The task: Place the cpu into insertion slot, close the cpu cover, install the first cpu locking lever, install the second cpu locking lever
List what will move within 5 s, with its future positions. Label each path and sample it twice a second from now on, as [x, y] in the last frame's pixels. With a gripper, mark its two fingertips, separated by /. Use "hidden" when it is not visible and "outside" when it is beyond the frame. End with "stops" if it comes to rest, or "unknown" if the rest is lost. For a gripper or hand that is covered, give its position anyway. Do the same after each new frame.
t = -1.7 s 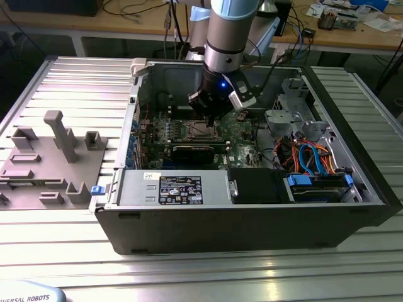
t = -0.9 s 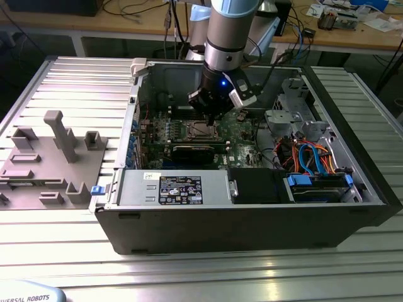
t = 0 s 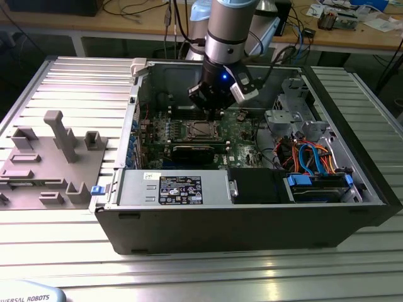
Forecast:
gripper: [210, 120]/[210, 120] [210, 119]/[210, 119] [210, 119]/[210, 119] [210, 119]/[210, 119] [211, 123]/[211, 123] [211, 125]/[211, 125] [212, 128]/[211, 128] [210, 130]/[210, 130] [205, 131]/[204, 131] [201, 132]/[201, 132] [196, 132]/[196, 132]

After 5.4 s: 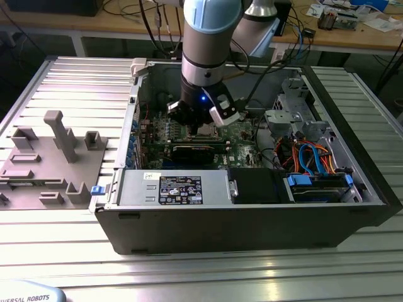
gripper: [194, 132]/[194, 132] [192, 134]/[192, 134] [190, 134]/[190, 134] [189, 134]/[189, 134] [188, 135]/[188, 135] [187, 135]/[187, 135] stops

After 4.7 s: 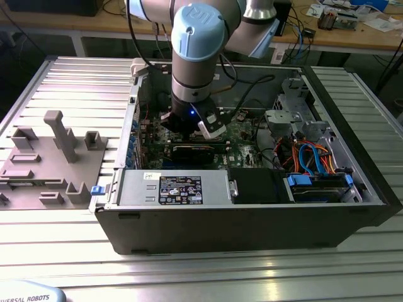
gripper: [186, 138]/[186, 138] [186, 139]/[186, 139] [187, 137]/[186, 137] [191, 135]/[191, 135] [195, 134]/[195, 134] [198, 133]/[198, 133] [203, 131]/[203, 131] [203, 130]/[203, 130] [204, 131]/[203, 131] [204, 129]/[204, 129] [204, 126]/[204, 126]

